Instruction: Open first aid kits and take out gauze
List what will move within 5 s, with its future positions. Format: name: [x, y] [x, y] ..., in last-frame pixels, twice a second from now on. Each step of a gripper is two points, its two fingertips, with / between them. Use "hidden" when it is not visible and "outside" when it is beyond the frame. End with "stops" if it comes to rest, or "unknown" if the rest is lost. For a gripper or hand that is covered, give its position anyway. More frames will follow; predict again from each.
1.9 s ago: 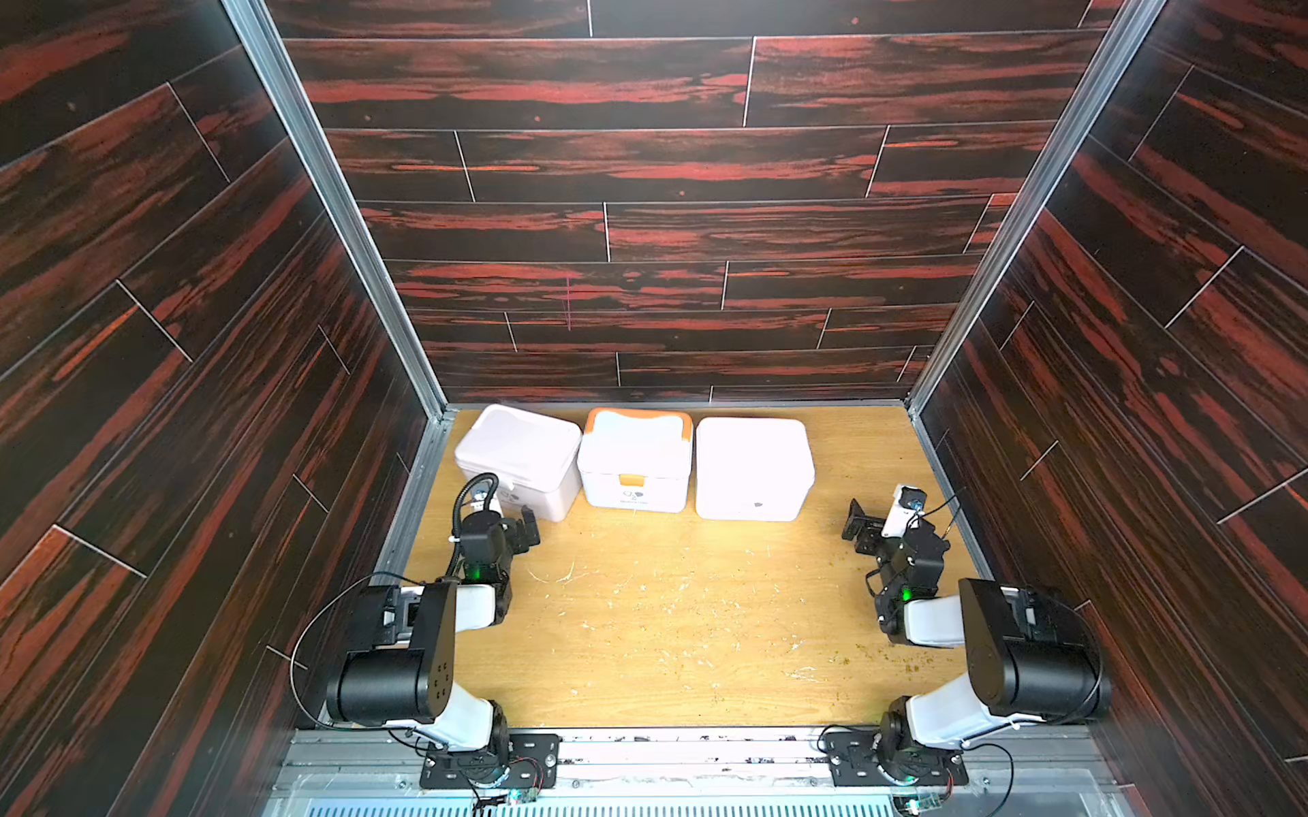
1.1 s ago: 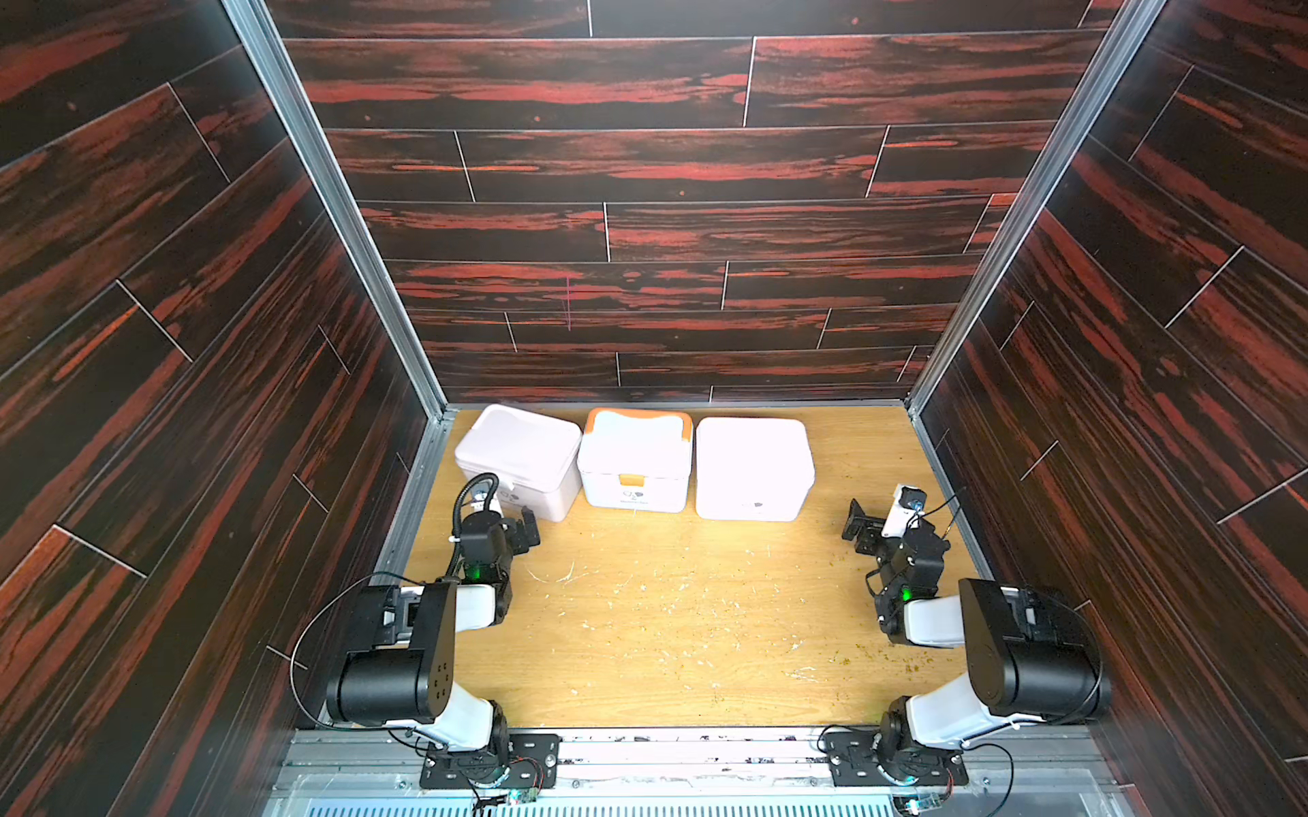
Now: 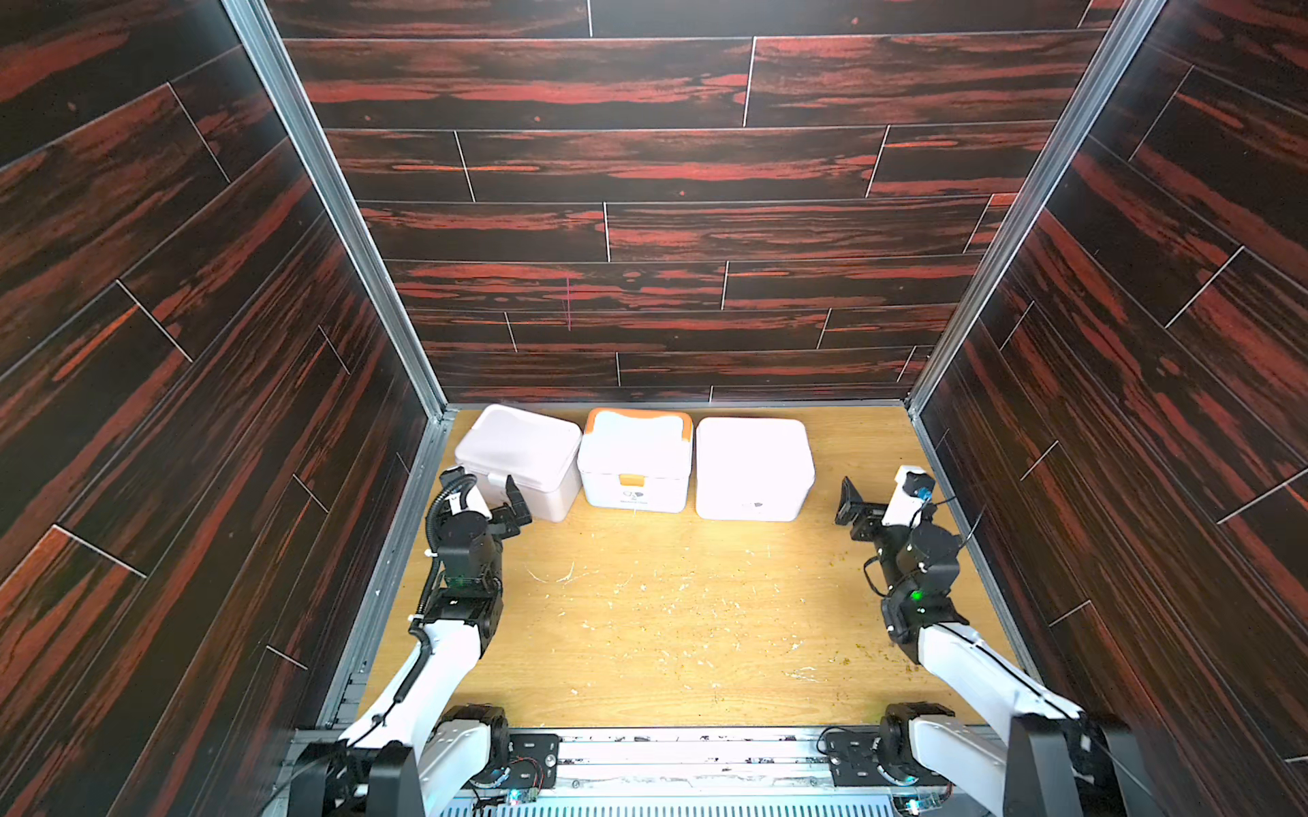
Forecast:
white first aid box with hinged lid: [754, 468] [754, 468] [753, 469] [752, 472] [749, 506] [733, 549] [728, 561] [728, 562] [723, 568] [731, 582] [736, 590]
robot's left gripper: [455, 495]/[509, 480] [481, 478]/[531, 464] [498, 491]/[541, 471] [508, 486]/[550, 468] [514, 486]/[554, 469] [535, 487]/[573, 471] [604, 522]/[637, 509] [641, 557]/[670, 538] [668, 573]/[696, 555] [680, 602]/[711, 588] [649, 586]/[676, 573]
robot's right gripper: [846, 479]/[900, 484] [815, 414]/[853, 425] [782, 375]/[811, 385] [718, 412]/[747, 413] [726, 448]/[757, 449] [735, 501]/[770, 504] [757, 531]/[793, 530] [756, 519]/[789, 526] [734, 558]/[761, 562] [753, 581]/[791, 586] [750, 557]/[792, 555]

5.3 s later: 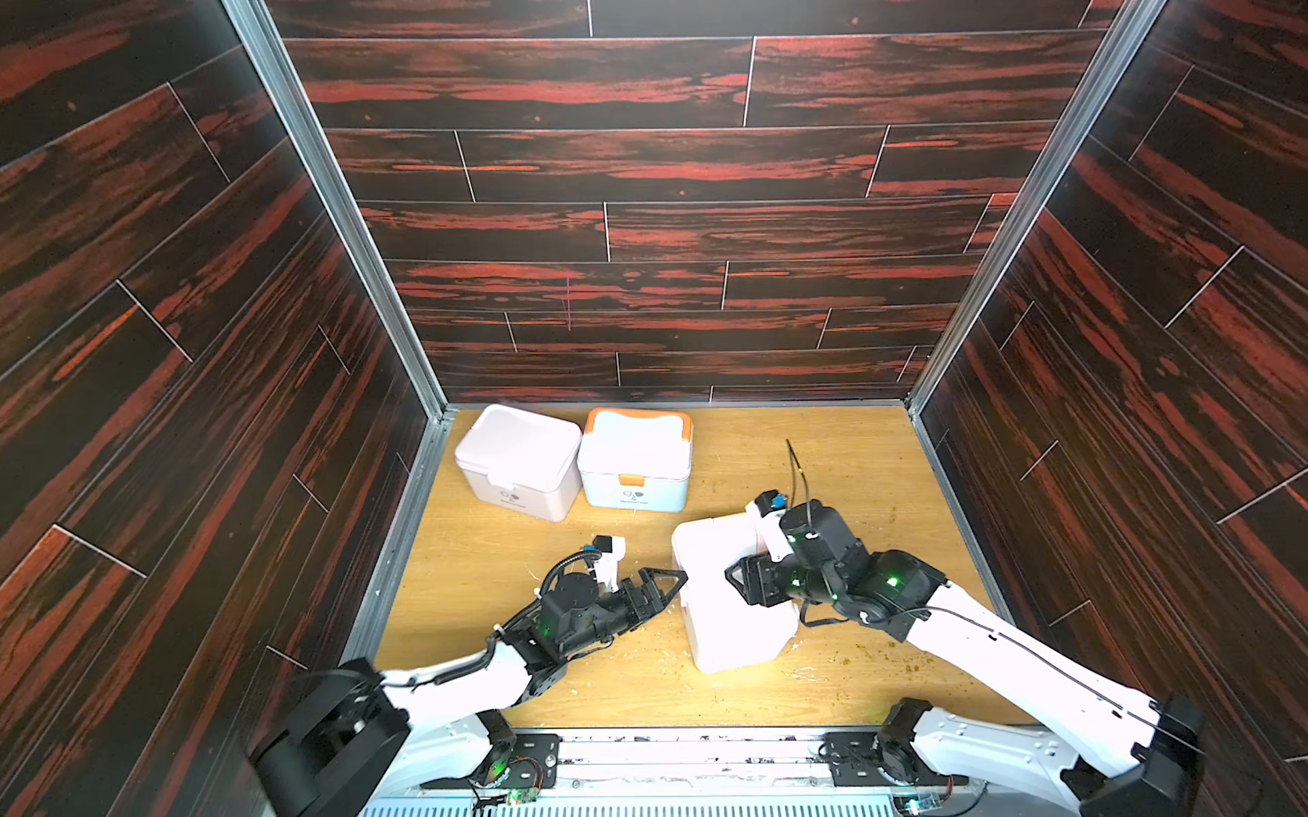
robot's left gripper: [663, 593]/[686, 577] [686, 594]/[698, 581] [670, 584]/[681, 575] [651, 586]/[686, 572] [646, 599]/[684, 588] [629, 615]/[667, 603] [644, 590]/[675, 578] [679, 589]/[708, 578] [677, 588]/[708, 575] [668, 582]/[702, 565] [673, 579]/[699, 557]
robot's right gripper: [728, 573]/[759, 564] [711, 581]/[730, 573] [703, 572]/[723, 565] [724, 567]/[769, 555] [743, 580]/[793, 569] [739, 580]/[788, 569] [754, 565]/[795, 562] [760, 574]/[784, 574] [751, 571]/[774, 572] stops

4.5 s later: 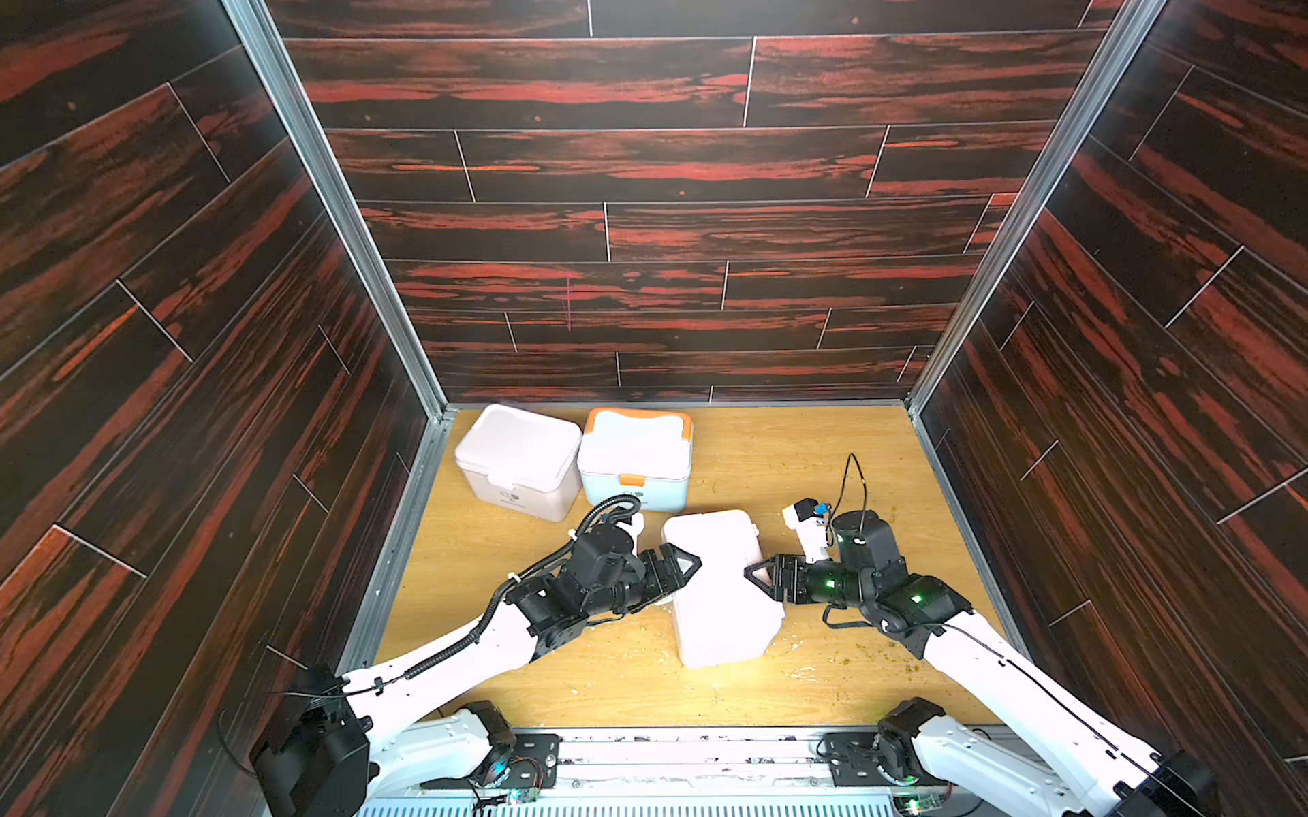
white first aid box with hinged lid: [723, 588] [723, 584] [723, 580] [733, 576] [746, 572] [744, 572] [751, 576] [755, 581] stops
white gauze packet: hidden hidden hidden hidden hidden hidden hidden hidden [719, 543] [659, 539] [594, 541]
robot's left gripper: [668, 582]/[701, 564] [674, 578]/[700, 555] [699, 552]/[723, 531] [799, 516]/[839, 503] [769, 523]/[822, 520] [696, 542]/[749, 541] [689, 546]/[729, 543] [704, 550]/[717, 549] [709, 545]/[710, 545] [679, 537]/[680, 537] [580, 543]/[580, 542]
robot's right gripper: [744, 573]/[766, 574] [741, 572]/[766, 573] [764, 563]/[804, 567] [841, 540]/[892, 558] [865, 548]/[914, 555] [823, 545]/[859, 536] [806, 563]/[847, 566] [785, 568]/[830, 570] [770, 570]/[813, 572] [754, 563]/[791, 560] [710, 578]/[742, 566]

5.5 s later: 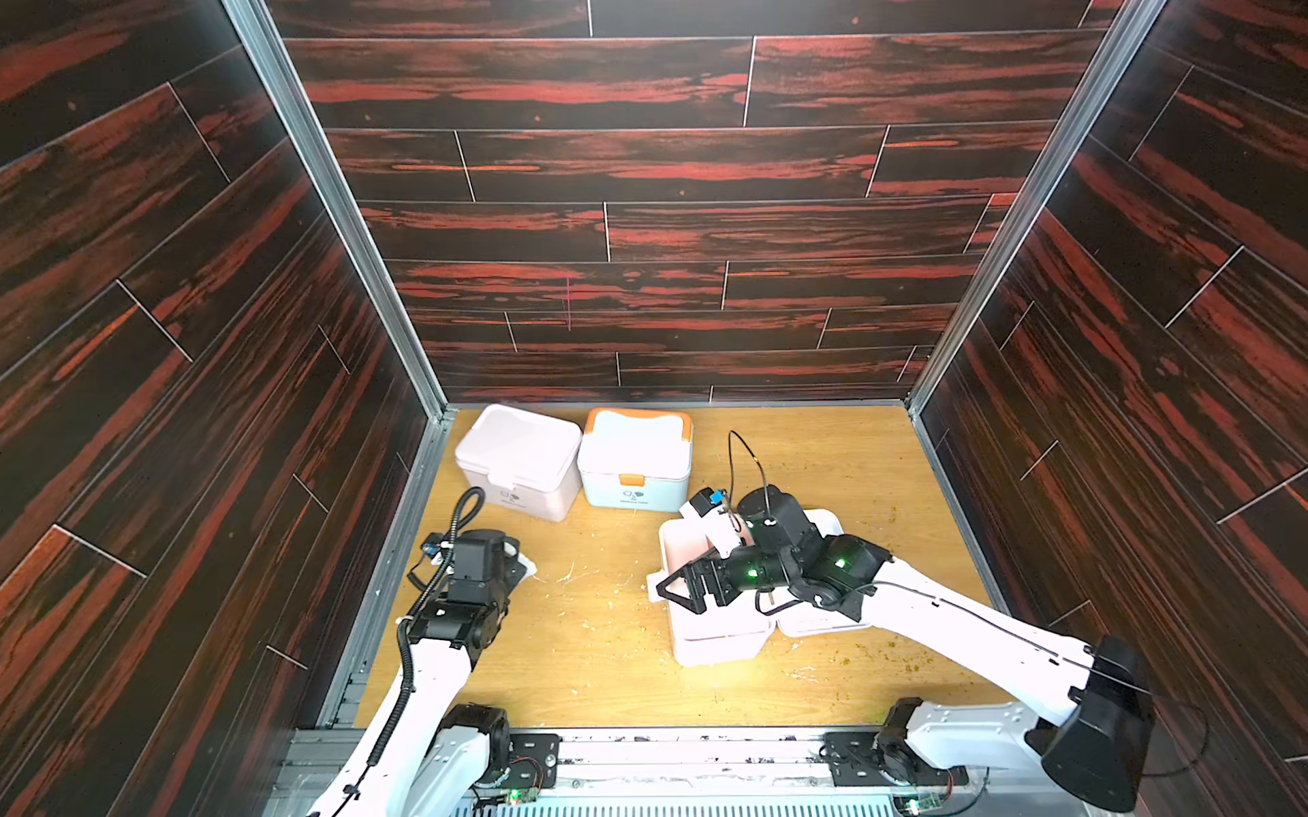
white gauze packet: [509, 568] [474, 592] stops
white gauze packet: hidden hidden hidden hidden hidden hidden hidden hidden [676, 551] [626, 552] [550, 554]
robot's left gripper: [499, 566]/[499, 566] [459, 602]/[460, 601] [462, 612]/[487, 571] [548, 567]/[586, 543] [675, 570]/[717, 566] [711, 583]/[742, 583] [718, 594]/[725, 594] [720, 591]/[721, 591] [690, 549]/[690, 549] [598, 540]/[599, 540] [528, 564]/[528, 564]
robot's right gripper: [659, 589]/[692, 568] [651, 591]/[684, 568] [662, 574]/[700, 553] [719, 547]/[766, 533] [779, 543]/[830, 544] [791, 567]/[827, 571] [781, 576]/[813, 579] [774, 580]/[810, 582] [758, 575]/[796, 569] [721, 560]/[753, 550] [667, 570]/[703, 552]

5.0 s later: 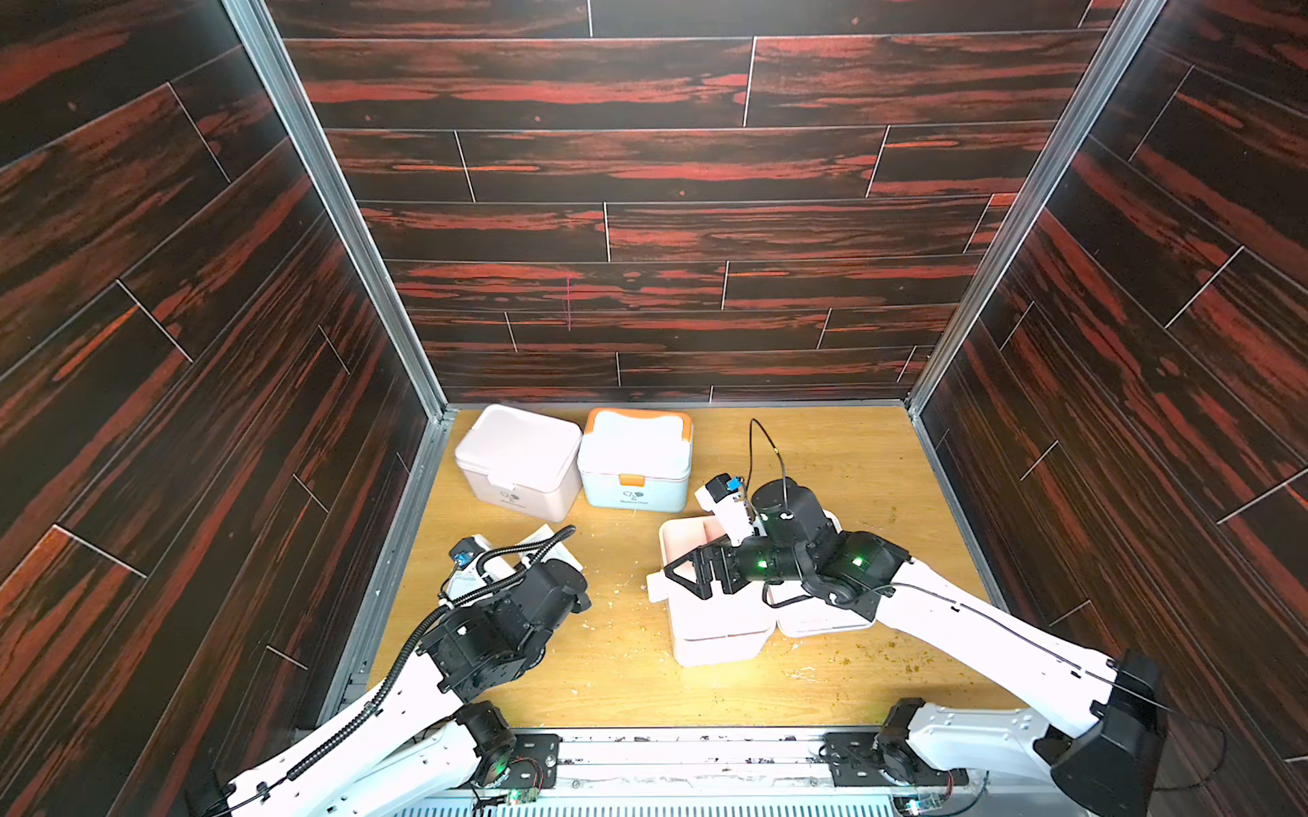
white gauze packet: [550, 554] hidden [523, 600] [523, 600] [523, 600] [523, 600] hidden hidden [523, 600] stops
robot's left gripper: [528, 564]/[528, 564] [510, 593]/[510, 592] [510, 618]/[510, 618] [506, 625]/[507, 612] [493, 628]/[503, 573] [499, 587]/[531, 542] [565, 556]/[605, 529] [588, 558]/[632, 555] [600, 559]/[642, 568] [614, 571]/[655, 580] [616, 569]/[657, 578]
robot's right gripper: [667, 570]/[703, 552] [668, 566]/[707, 551] [667, 569]/[706, 554] [668, 570]/[707, 555] [683, 573]/[722, 555] [707, 575]/[746, 554] [710, 572]/[752, 558] [708, 554]/[746, 547] [703, 561]/[731, 558] [704, 557]/[714, 556] [708, 549]/[710, 549]

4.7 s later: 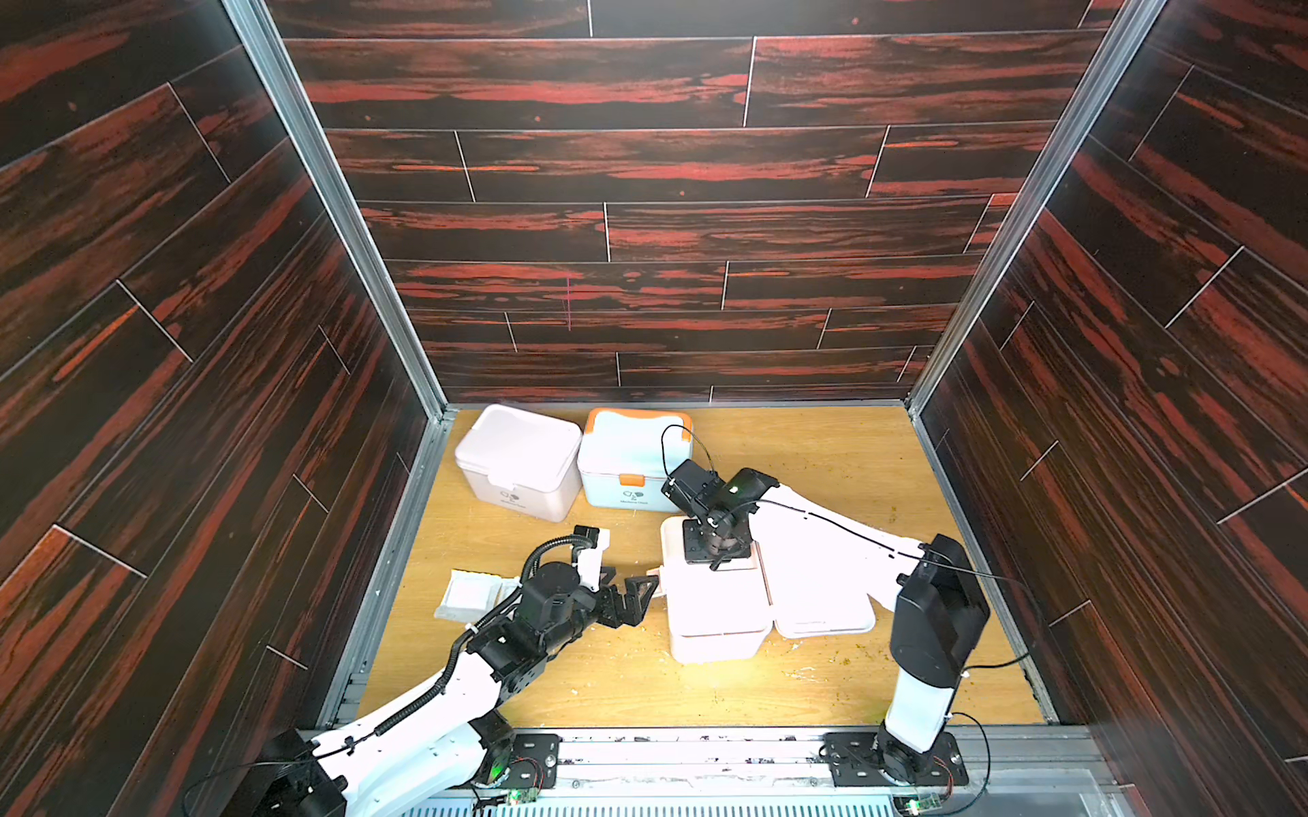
white inner tray: [717, 574] [711, 569] [713, 566] [786, 562] [858, 558] [832, 553] [763, 550] [725, 549] [720, 553] [721, 558] [715, 563]
robot's left gripper: [615, 570]/[656, 580] [616, 567]/[657, 578] [611, 555]/[650, 570] [608, 548]/[645, 563] [623, 540]/[652, 556] [632, 530]/[666, 541] [572, 554]/[604, 555] [560, 565]/[595, 559] [578, 568]/[614, 565] [594, 569]/[628, 575] [594, 568]/[628, 574]
robot's right gripper: [708, 553]/[710, 553] [708, 544]/[709, 544] [708, 530]/[710, 530] [762, 512]/[763, 512] [865, 531]/[866, 531] [840, 519]/[841, 519] [755, 516]/[756, 515] [723, 509]/[725, 509] [709, 521]/[711, 521] [713, 528]/[714, 528] [711, 537]/[713, 537]

